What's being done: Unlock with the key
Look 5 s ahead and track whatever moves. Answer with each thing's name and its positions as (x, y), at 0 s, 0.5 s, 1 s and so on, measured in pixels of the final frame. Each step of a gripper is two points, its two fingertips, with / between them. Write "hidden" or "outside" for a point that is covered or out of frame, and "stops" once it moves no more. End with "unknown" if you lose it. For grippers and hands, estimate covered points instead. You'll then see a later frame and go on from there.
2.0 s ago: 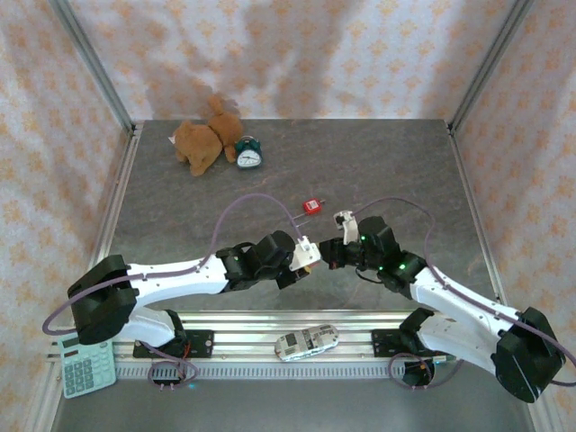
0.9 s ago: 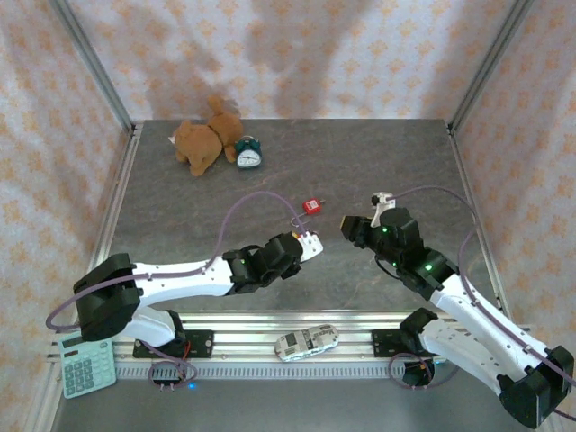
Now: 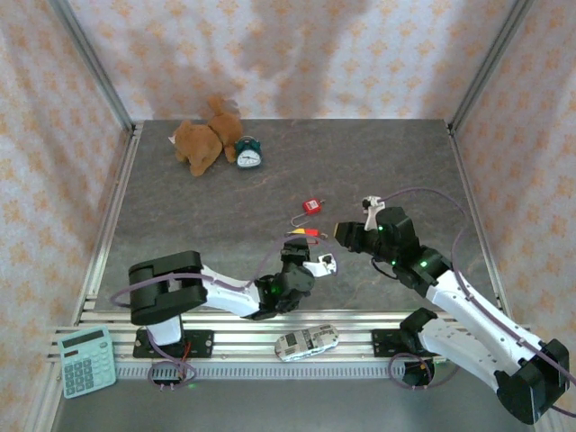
red padlock with key: (306, 233) (309, 234) (310, 237) (310, 237) (312, 236) (315, 233) (316, 231) (316, 229) (318, 229) (322, 237) (321, 240)
robot's left gripper: (302, 231)/(303, 238) (305, 232)/(305, 237) (305, 233)/(305, 238) (306, 234)/(306, 239) (307, 234)/(307, 239) (313, 231)/(313, 236) (315, 228)/(316, 233) (309, 225)/(312, 238) (271, 205)/(292, 227) (293, 225)/(302, 242) (303, 237)/(307, 248)
robot's right gripper: (337, 227)/(345, 227) (328, 235)/(334, 235) (327, 235)/(334, 235) (328, 235)/(335, 235) (330, 221)/(344, 228) (322, 226)/(328, 235) (323, 227)/(327, 233) (325, 227)/(328, 233) (328, 223)/(332, 228) (331, 231)/(336, 235) (329, 236)/(335, 240)

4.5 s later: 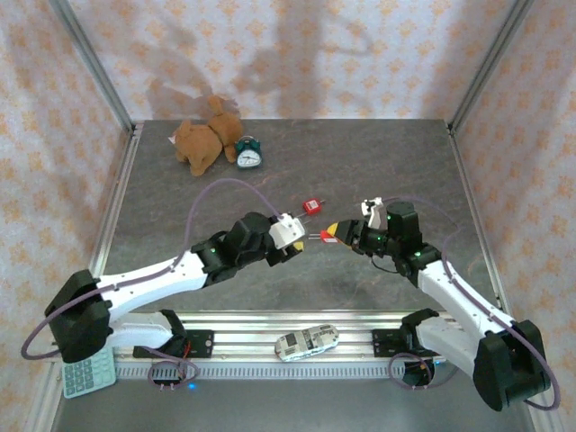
robot's left gripper: (289, 223)/(300, 241) (302, 236)/(307, 247) (306, 242)/(309, 251) (307, 246)/(307, 246) (303, 243)/(303, 244) (298, 241)/(298, 241) (293, 230)/(300, 248) (316, 234)/(321, 252) (320, 240)/(322, 249) (320, 242)/(321, 247) (306, 236)/(307, 241)
robot's right gripper: (331, 231)/(336, 234) (329, 237)/(334, 240) (327, 237)/(333, 240) (327, 238)/(332, 241) (328, 236)/(333, 239) (328, 233)/(333, 236) (332, 230)/(337, 233) (326, 238)/(331, 241) (326, 239)/(331, 242) (326, 239)/(332, 242) (337, 226)/(351, 234)

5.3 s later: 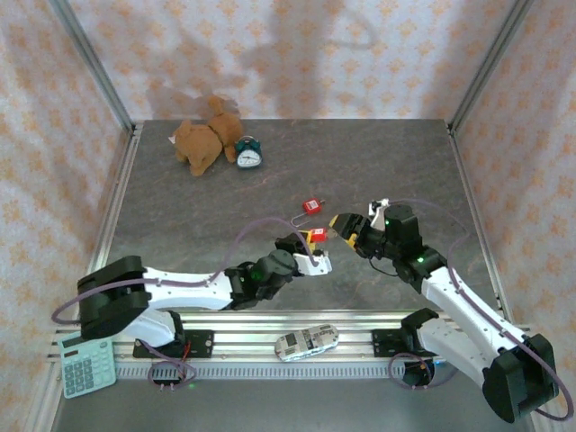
red padlock with key: (312, 236) (321, 231) (324, 229) (326, 228) (323, 244) (319, 252) (319, 253) (318, 252) (313, 247) stops
robot's left gripper: (310, 234)/(311, 237) (320, 229)/(321, 232) (325, 227)/(325, 229) (301, 221)/(313, 236) (273, 212)/(294, 234) (277, 219)/(297, 241) (277, 220)/(296, 242) (279, 221)/(298, 244) stops
robot's right gripper: (332, 223)/(343, 235) (330, 222)/(337, 234) (331, 222)/(333, 225) (333, 222)/(336, 224) (333, 232)/(336, 234) (325, 246)/(328, 248) (325, 246)/(328, 249) (324, 245)/(327, 248) (321, 240)/(324, 243) (316, 236)/(319, 238) (316, 235)/(321, 239)

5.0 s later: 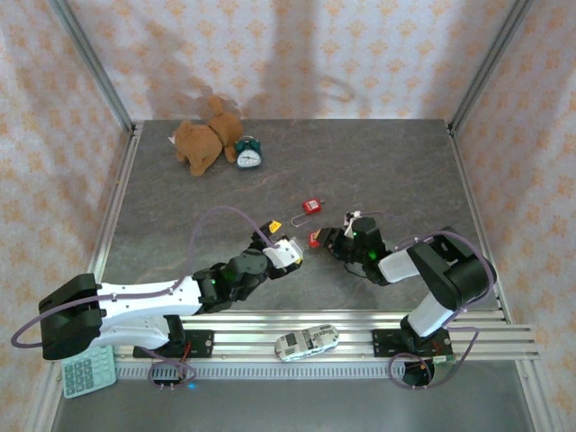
robot's left gripper: (280, 225)/(298, 248) (280, 225)/(298, 247) (272, 220)/(294, 244) (258, 205)/(289, 229) (205, 202)/(240, 214) (158, 220)/(191, 215) (168, 212)/(200, 208) (166, 200)/(198, 195) stops
robot's right gripper: (316, 235)/(321, 239) (320, 234)/(329, 241) (340, 226)/(355, 234) (353, 191)/(381, 200) (358, 189)/(387, 199) (353, 200)/(385, 201) (352, 206)/(385, 201) (370, 212)/(403, 209) (387, 194)/(418, 199) stops

